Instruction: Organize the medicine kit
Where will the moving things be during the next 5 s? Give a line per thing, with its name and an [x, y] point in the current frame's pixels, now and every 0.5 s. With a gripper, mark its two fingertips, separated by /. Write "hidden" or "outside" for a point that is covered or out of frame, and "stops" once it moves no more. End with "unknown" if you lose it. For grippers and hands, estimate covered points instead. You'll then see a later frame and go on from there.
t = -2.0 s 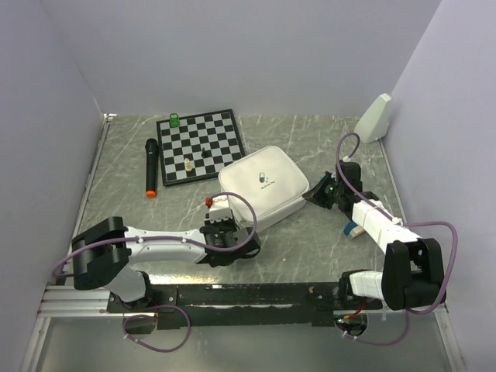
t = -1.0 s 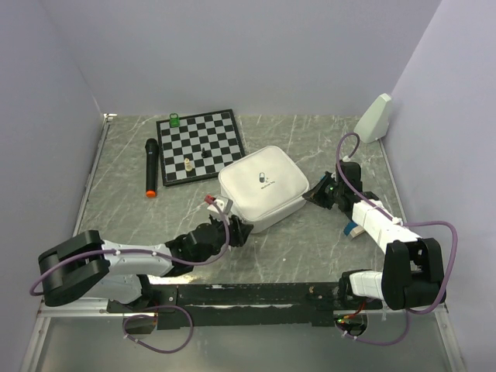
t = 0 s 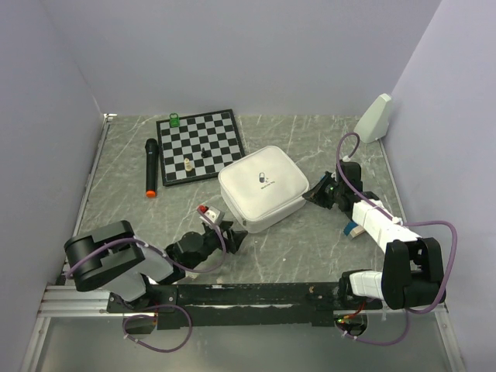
robot's left gripper: [234, 223]/[247, 231] [236, 224]/[246, 230] [240, 219]/[249, 225] [240, 225]/[247, 230] [239, 221]/[248, 229] [242, 220]/[248, 225] [244, 222]/[246, 223] [244, 222]/[245, 223] [252, 225]/[253, 226] [265, 232]/[266, 232] [262, 229]/[270, 238]
robot's right gripper: [305, 196]/[305, 196] [305, 196]/[305, 196] [304, 196]/[304, 196] [304, 196]/[304, 196] [304, 195]/[304, 195] [304, 195]/[304, 195] [304, 195]/[304, 195] [303, 194]/[305, 195] [280, 207]/[289, 212] [279, 214]/[284, 217] [279, 214]/[285, 218]

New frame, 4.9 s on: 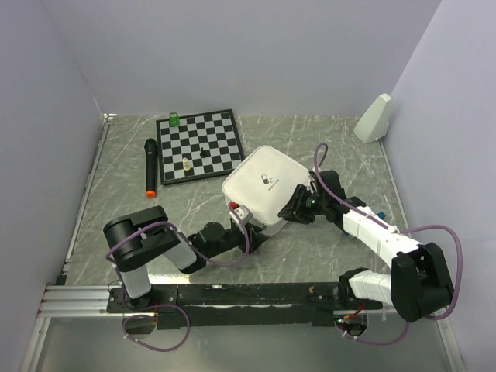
robot's left gripper: [263, 230]/[269, 237] [258, 224]/[271, 236] [260, 216]/[271, 223] [265, 218]/[265, 218] [265, 219]/[265, 219] [259, 218]/[259, 218] [248, 214]/[268, 219] [261, 218]/[270, 219] [261, 219]/[261, 219] [257, 220]/[257, 220] [247, 216]/[247, 216]

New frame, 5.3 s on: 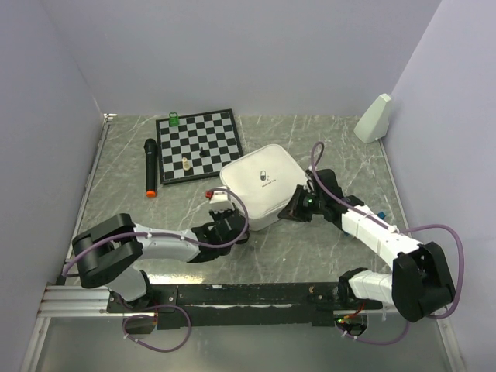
white medicine case: [264, 186] [269, 187] [277, 187] stops
robot's left gripper: [236, 210]/[236, 210] [239, 213]/[239, 213] [272, 222]/[272, 222] [273, 221]/[273, 221] [267, 219]/[267, 219] [256, 219]/[261, 220] [261, 218]/[275, 225] [263, 214]/[274, 220] [272, 215]/[278, 218] [271, 215]/[277, 218] [273, 215]/[273, 215]
robot's right gripper: [279, 215]/[279, 215] [280, 217]/[287, 220] [281, 221]/[290, 225] [287, 223]/[288, 224] [287, 220]/[291, 223] [287, 217]/[297, 224] [288, 212]/[299, 219] [292, 210]/[300, 217] stops

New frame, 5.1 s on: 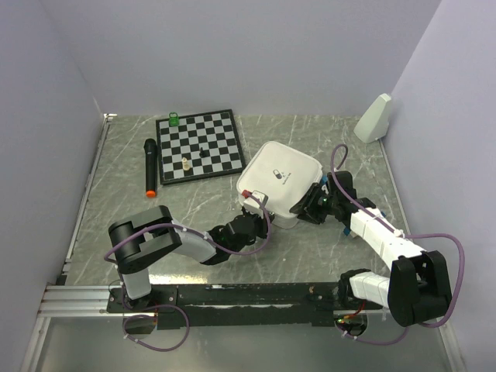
white medicine case: [279, 184] [279, 184] [279, 184] [279, 184] [279, 186] [277, 191] [273, 196] [280, 196] [287, 194] [289, 192] [282, 191]
robot's left gripper: [273, 215]/[273, 215] [273, 215]/[273, 215] [273, 216]/[273, 216] [267, 213]/[267, 213] [244, 203]/[244, 203] [239, 206]/[239, 206] [233, 213]/[233, 213] [254, 227]/[254, 227] [272, 228]/[272, 228] [281, 230]/[281, 230] [277, 230]/[277, 230]
robot's right gripper: [292, 210]/[298, 215] [291, 207]/[299, 214] [295, 212]/[295, 212] [296, 213]/[296, 213] [299, 214]/[299, 214] [300, 220]/[301, 221] [298, 216]/[312, 225] [300, 207]/[315, 216] [300, 214]/[313, 222] [296, 215]/[305, 223] [298, 215]/[298, 215]

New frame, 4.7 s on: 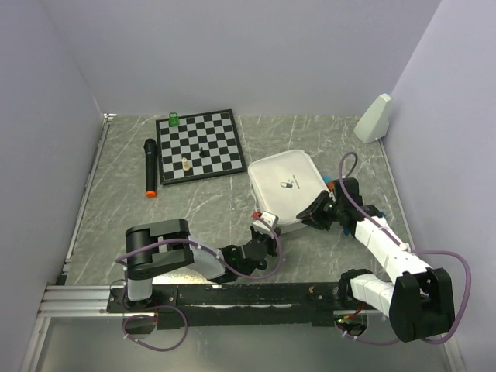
white medicine case: [288, 191] [280, 191] [279, 192] [278, 193] [277, 194] [274, 198] [289, 198] [289, 198] [283, 196] [277, 195] [275, 195]
robot's left gripper: [281, 230]/[281, 230] [274, 230]/[274, 230] [264, 227]/[264, 227] [252, 202]/[252, 202] [237, 194]/[237, 194] [236, 208]/[236, 208] [261, 218]/[261, 218] [261, 218]/[261, 218] [251, 214]/[251, 214] [246, 212]/[246, 212] [242, 211]/[242, 211]
robot's right gripper: [299, 217]/[302, 220] [297, 216]/[297, 216] [296, 218]/[296, 218] [298, 215]/[298, 215] [299, 218]/[300, 219] [297, 217]/[311, 225] [303, 219]/[318, 227] [314, 228]/[314, 228] [309, 224]/[309, 224] [305, 222]/[305, 222] [299, 216]/[311, 223]

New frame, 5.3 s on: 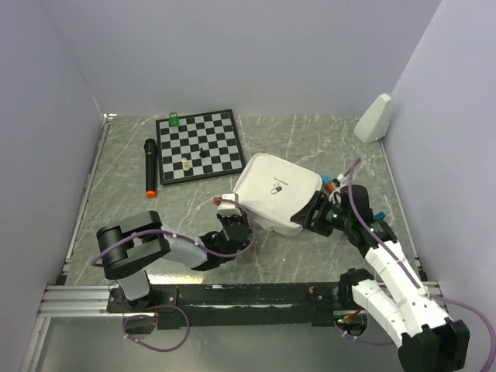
white medicine case: [277, 195] [291, 193] [297, 195] [296, 196] [294, 196] [291, 195] [289, 195] [288, 195] [288, 195] [288, 196] [288, 201]
robot's left gripper: [246, 211]/[246, 211] [272, 219]/[272, 219] [282, 226]/[282, 226] [280, 228]/[280, 228] [278, 231]/[278, 231] [264, 234]/[264, 234] [236, 236]/[236, 236] [222, 220]/[237, 220] [238, 167]/[259, 167] [256, 170]/[272, 171] [259, 188]/[260, 188]
robot's right gripper: [291, 219]/[303, 225] [285, 224]/[297, 232] [294, 219]/[304, 231] [298, 214]/[307, 226] [303, 215]/[303, 215] [303, 217]/[303, 217] [304, 216]/[304, 216] [306, 212]/[318, 220] [304, 214]/[318, 223] [301, 210]/[315, 219] [308, 203]/[323, 211]

